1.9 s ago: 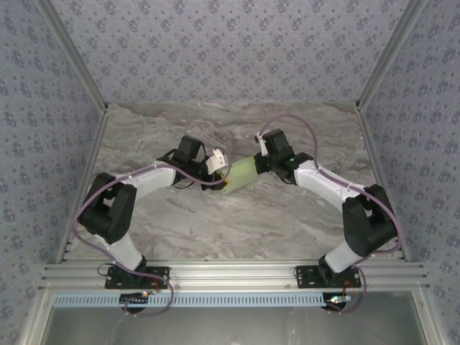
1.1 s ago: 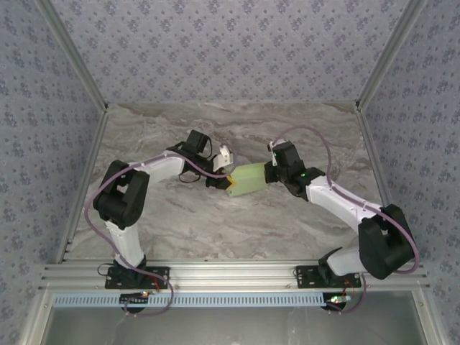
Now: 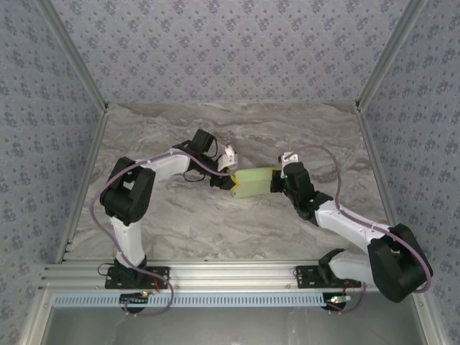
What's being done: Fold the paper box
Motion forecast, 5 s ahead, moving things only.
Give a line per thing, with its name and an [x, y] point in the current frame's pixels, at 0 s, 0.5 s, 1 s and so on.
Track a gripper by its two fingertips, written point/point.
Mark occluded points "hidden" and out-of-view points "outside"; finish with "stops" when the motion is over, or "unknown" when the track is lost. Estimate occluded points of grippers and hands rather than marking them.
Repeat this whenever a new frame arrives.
robot's left gripper: [238, 178]/[238, 184] [231, 174]/[234, 183] [225, 168]/[230, 175] [230, 170]/[233, 175] [231, 167]/[234, 173] [232, 166]/[233, 167] [231, 165]/[231, 165] [230, 167]/[230, 167] [230, 171]/[230, 171] [223, 174]/[233, 176] [218, 161]/[231, 163]

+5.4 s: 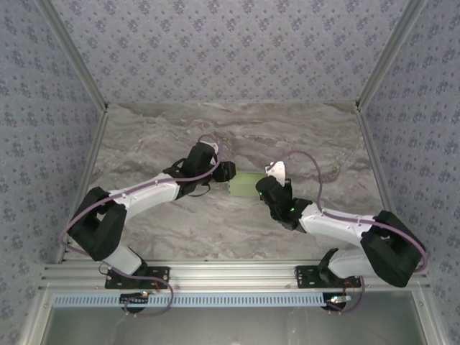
light green paper box: [249, 184] [249, 185] [250, 186] [251, 187] [251, 187] [250, 185] [250, 183] [247, 188] [244, 195] stops
robot's left gripper: [223, 169]/[233, 169] [227, 176]/[234, 175] [227, 175]/[233, 174] [229, 176]/[235, 176] [229, 177]/[235, 176] [229, 177]/[233, 177] [227, 177]/[232, 176] [223, 197]/[229, 197] [215, 195]/[226, 196] [146, 170]/[170, 164] [129, 166]/[154, 163]
robot's right gripper: [272, 177]/[273, 177] [271, 179]/[275, 178] [268, 184]/[279, 181] [265, 185]/[280, 182] [274, 181]/[283, 182] [274, 180]/[278, 181] [270, 172]/[274, 173] [266, 197]/[270, 197] [268, 192]/[276, 191] [310, 164]/[333, 169] [312, 168]/[336, 171]

